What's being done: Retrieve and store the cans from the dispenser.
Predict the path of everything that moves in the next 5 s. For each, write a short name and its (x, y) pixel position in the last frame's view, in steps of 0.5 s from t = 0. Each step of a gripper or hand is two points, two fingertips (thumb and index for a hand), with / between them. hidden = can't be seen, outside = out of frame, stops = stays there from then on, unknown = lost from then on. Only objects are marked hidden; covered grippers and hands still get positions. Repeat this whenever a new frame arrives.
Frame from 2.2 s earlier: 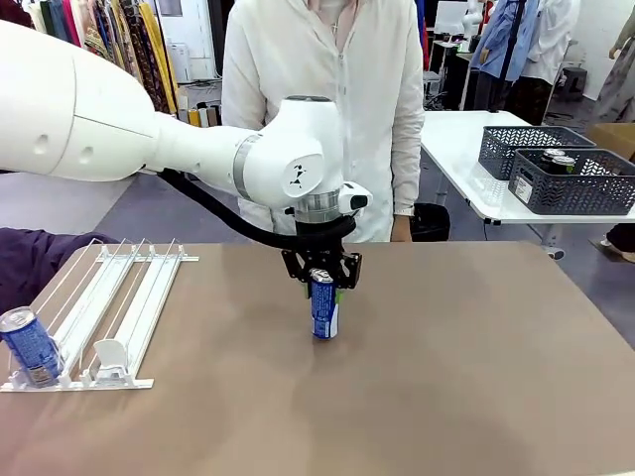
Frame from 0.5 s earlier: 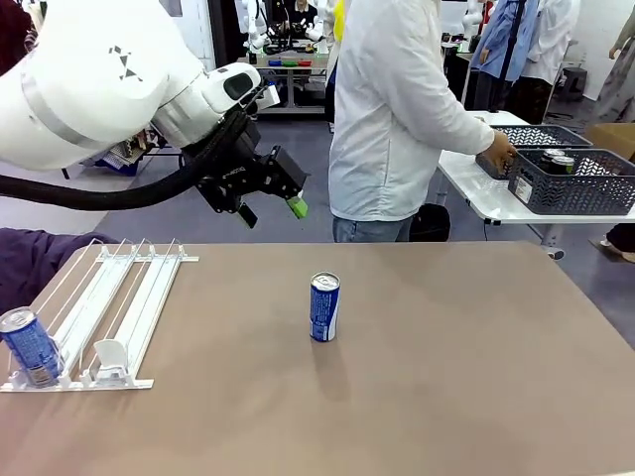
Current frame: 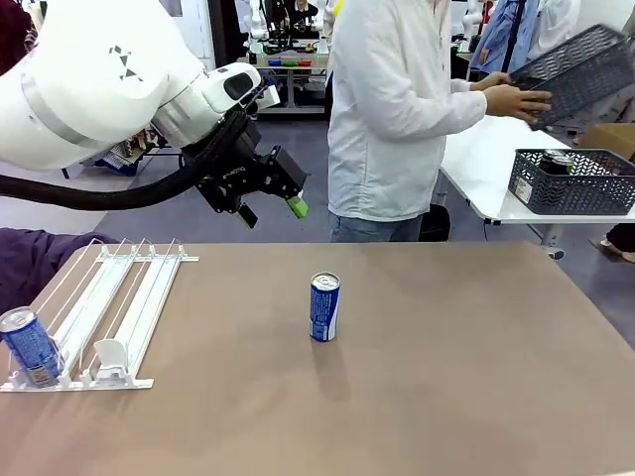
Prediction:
blue drink can: (324, 307) (324, 307) (324, 307) (324, 307) (324, 307) (324, 307) (324, 307) (324, 307) (324, 307) (359, 288) (418, 277)
dark gray plastic basket: (573, 76) (530, 195) (506, 283) (519, 301) stops
human hand on the left: (551, 94)/(551, 107) (449, 173)/(453, 195) (438, 220)/(433, 248) (426, 219)/(425, 253) (289, 245)/(282, 259) (259, 251)/(252, 265) (263, 252)/(256, 267) (276, 244)/(267, 260) (333, 250)/(302, 266) (369, 252)/(351, 278) (428, 249)/(415, 275)
human hand on the right: (511, 79)/(516, 87) (506, 162)/(519, 165) (511, 228)/(520, 224) (522, 210)/(523, 223) (385, 240)/(393, 250) (380, 247)/(387, 259) (384, 248)/(391, 261) (389, 246)/(397, 259) (408, 242)/(417, 252) (427, 241)/(434, 252) outside
robot's left gripper: (312, 224)/(265, 226) (304, 207)/(259, 217) (100, 151)/(88, 197) outside outside outside outside/(4, 290) (26, 269)/outside (22, 274)/outside (39, 300)/outside (38, 317)/outside

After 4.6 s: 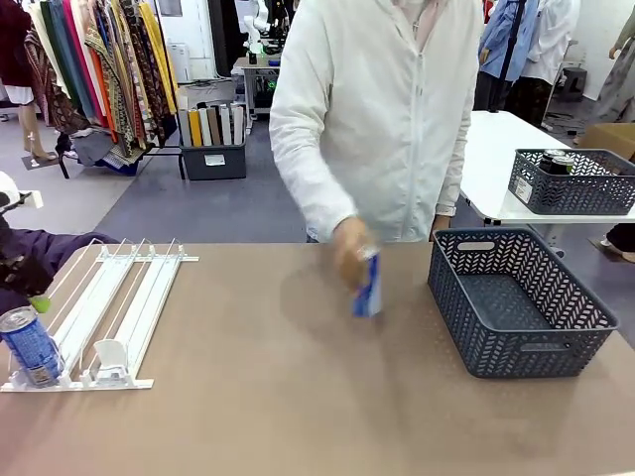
blue drink can: (367, 283) (431, 275) (494, 268) (507, 267) stops
blue drink can: (31, 347) (31, 347) (31, 347) (31, 347) (30, 347) (23, 339) (2, 310) hidden hidden (101, 242) (251, 261)
human hand on the left: (375, 252)/(361, 281) (442, 248)/(429, 273) (509, 245)/(496, 265) (409, 205)/(407, 224) (324, 221)/(320, 237) (267, 247)/(259, 261) (268, 250)/(260, 264) (270, 250)/(262, 264) (281, 251)/(272, 266) (303, 251)/(294, 266) (309, 249)/(301, 264)
human hand on the right: (431, 241)/(438, 252) outside outside (413, 244)/(421, 256) (396, 243)/(404, 256) (379, 243)/(388, 256) (380, 244)/(388, 256) (384, 242)/(393, 255) (392, 242)/(400, 255) (407, 243)/(416, 256) (415, 243)/(423, 257)
robot's left gripper: (43, 307)/outside (38, 321)/outside (46, 341)/outside (48, 341)/outside (39, 345)/(7, 347) (32, 340)/outside outside outside outside (117, 236)/(92, 237) (275, 252)/(255, 249)

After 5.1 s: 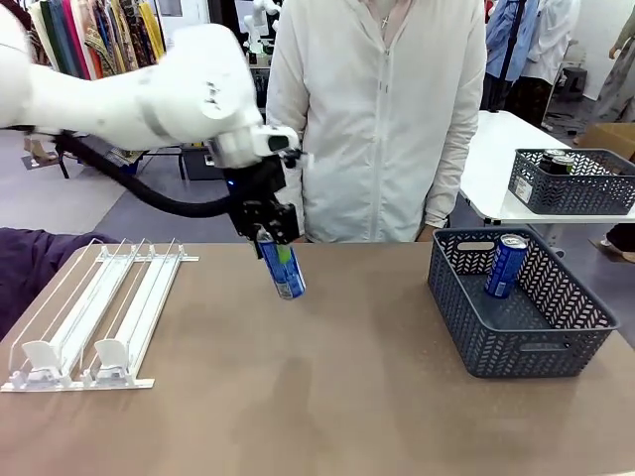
blue drink can: (281, 265) (301, 294) (299, 297) (299, 297) (299, 297) (299, 297) (387, 240) (475, 266) stops
human hand on the left: (311, 249)/(303, 264) outside outside outside (340, 219)/(332, 227) (320, 271)/(275, 295) (383, 209)/(378, 243) (490, 248)/(483, 268) (416, 248)/(409, 266) (343, 249)/(335, 265) (269, 249)/(261, 264)
human hand on the right: (417, 243)/(425, 257) (418, 243)/(426, 257) (418, 243)/(426, 257) (416, 243)/(424, 257) (414, 243)/(423, 257) (414, 242)/(423, 256) (417, 240)/(425, 254) (418, 240)/(426, 253) (405, 241)/(413, 254) (392, 242)/(400, 255) (379, 243)/(387, 256)
robot's left gripper: (285, 261)/(265, 256) (307, 294)/(287, 285) (309, 296)/(287, 285) (317, 285)/(283, 270) (286, 215)/(253, 213) (125, 173)/(113, 197) (25, 205)/(41, 243) (30, 198)/(45, 235) stops

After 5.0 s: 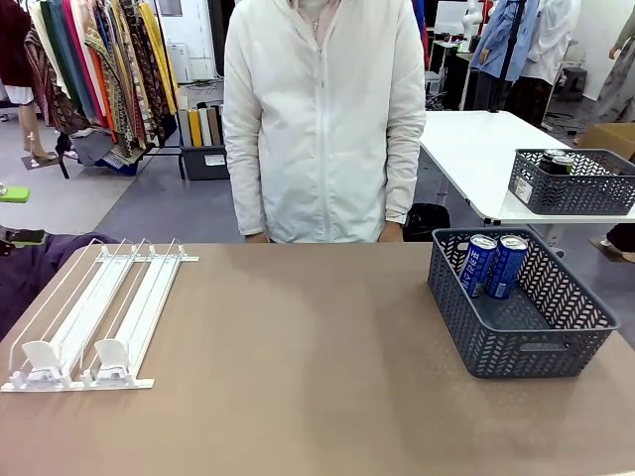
blue drink can: (507, 267) (507, 267) (507, 267) (507, 267) (496, 229) (508, 153) (514, 112) (497, 139) (501, 144) stops
blue drink can: (477, 266) (477, 266) (477, 266) (477, 266) (471, 228) (498, 155) (515, 117) (497, 143) (501, 149) stops
dark gray plastic basket: (519, 301) (519, 301) (519, 301) (519, 301) (511, 258) (538, 169) (548, 118) (519, 146) (530, 151) (536, 154) (536, 154)
human hand on the left: (269, 249)/(261, 264) (305, 238)/(297, 250) (340, 228)/(333, 237) (429, 236)/(419, 264) (444, 210)/(441, 237) (498, 148)/(498, 165) (536, 116)/(534, 127) (501, 151)/(496, 162) (476, 174)/(470, 186) (409, 215)/(402, 227) (288, 241)/(281, 253)
human hand on the right: (379, 243)/(387, 256) (394, 237)/(396, 246) (409, 230)/(405, 237) (499, 235)/(507, 234) (496, 200)/(508, 199) (494, 132)/(504, 132) (492, 96)/(501, 98) (476, 124)/(484, 129) (470, 140)/(475, 149) (445, 191)/(451, 201) (396, 238)/(404, 248)

